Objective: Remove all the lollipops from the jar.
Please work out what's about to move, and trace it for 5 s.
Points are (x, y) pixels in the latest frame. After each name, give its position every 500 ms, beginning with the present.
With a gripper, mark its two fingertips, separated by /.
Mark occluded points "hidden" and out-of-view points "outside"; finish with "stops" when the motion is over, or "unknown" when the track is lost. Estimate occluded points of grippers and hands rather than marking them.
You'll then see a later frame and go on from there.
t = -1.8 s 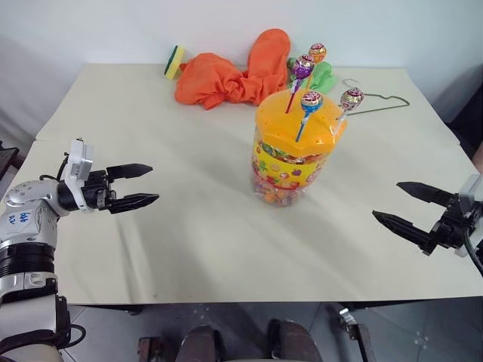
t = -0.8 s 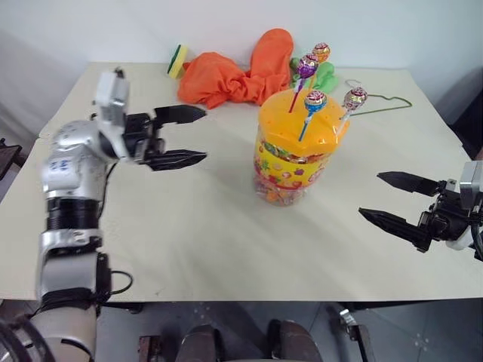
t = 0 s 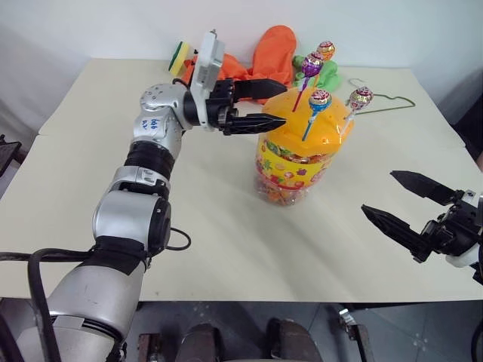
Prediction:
purple lollipop: (308, 76) (308, 76) (318, 39) (220, 51) (144, 126) (119, 164) (123, 165) hidden (122, 165) (122, 165) hidden
blue lollipop: (316, 111) (316, 111) (308, 107) (306, 106) (306, 106) (308, 106) (314, 106) (313, 106) (313, 106) (314, 104) (269, 72)
left gripper: (288, 89)/(287, 121) (306, 95)/(306, 107) (319, 63)/(319, 68) (222, 71)/(223, 75) (144, 138)/(145, 142) (121, 162)/(124, 167) (158, 95)/(180, 120) (266, 92)/(263, 137) (315, 98)/(312, 143) (317, 112)/(317, 124) (273, 83)/(273, 88)
right gripper: (390, 173)/(361, 207) (407, 154)/(372, 189) (416, 147)/(380, 184) (414, 132)/(383, 169) (390, 127)/(365, 163) (380, 129)/(358, 164) (386, 132)/(363, 168) (400, 130)/(372, 167) (416, 142)/(383, 175) (427, 146)/(391, 177) (431, 136)/(396, 170)

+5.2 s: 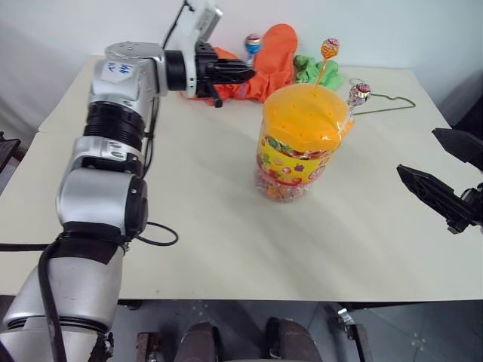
purple lollipop: hidden (122, 165) (122, 165) (122, 165) (117, 168) (117, 168) (116, 169) (115, 169) (113, 169) (112, 170) (110, 171)
blue lollipop: (251, 58) (151, 165) (118, 196) (117, 202) (112, 203) (113, 202) (110, 203) (110, 203) (109, 204) (109, 204) (105, 206)
pink lollipop with white stick: (355, 103) (356, 102) (358, 102) (357, 102) (351, 100) (354, 100) (355, 93) (375, 114) (394, 163) (407, 207) (401, 206)
left gripper: (254, 70)/(254, 74) (154, 171)/(155, 174) (115, 198)/(120, 205) (109, 175)/(136, 204) (195, 123)/(207, 154) (199, 121)/(201, 159) (201, 120)/(201, 156) (202, 114)/(202, 151) (200, 109)/(200, 146) (198, 104)/(198, 141) (195, 97)/(198, 134)
right gripper: (432, 131)/(397, 167) (420, 125)/(390, 161) (407, 124)/(381, 160) (397, 126)/(373, 161) (373, 100)/(344, 134) (333, 99)/(313, 126) (328, 89)/(323, 96) (360, 108)/(351, 113) (397, 159)/(380, 162) (436, 198)/(405, 200) (392, 140)/(363, 147)

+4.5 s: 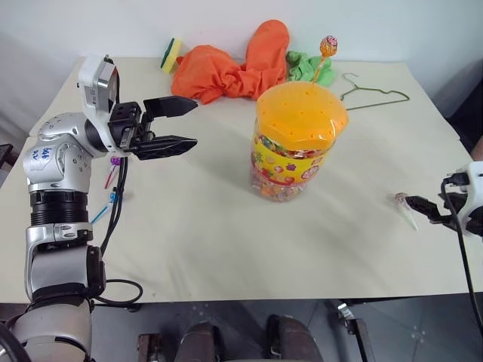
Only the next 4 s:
purple lollipop: (112, 170) (109, 171) (106, 172) (102, 173) (100, 174) (98, 176) (97, 177) (103, 174) (112, 170)
blue lollipop: (109, 204) (105, 206) (102, 207) (98, 209) (96, 210) (94, 212) (93, 214) (99, 212) (107, 207)
pink lollipop with white stick: (405, 207) (401, 206) (397, 205) (393, 203) (392, 202) (392, 201) (392, 200) (392, 201) hidden
orange lollipop: (325, 56) (321, 56) (317, 55) (316, 38) (336, 26) (408, 120) (377, 163) (374, 165) (374, 172)
left gripper: (198, 104)/(198, 141) (195, 97)/(198, 133) (193, 89)/(198, 126) (190, 82)/(199, 119) (190, 82)/(199, 119) (183, 90)/(192, 124) (177, 114)/(186, 141) (168, 135)/(180, 158) (163, 158)/(175, 178)
right gripper: (438, 195)/(405, 198) (389, 136)/(360, 143) (339, 77)/(315, 88) (316, 34)/(301, 41) (332, 20)/(329, 21) (401, 121)/(398, 124) (381, 164)/(369, 169) (375, 177)/(354, 190) (349, 195)/(333, 219)

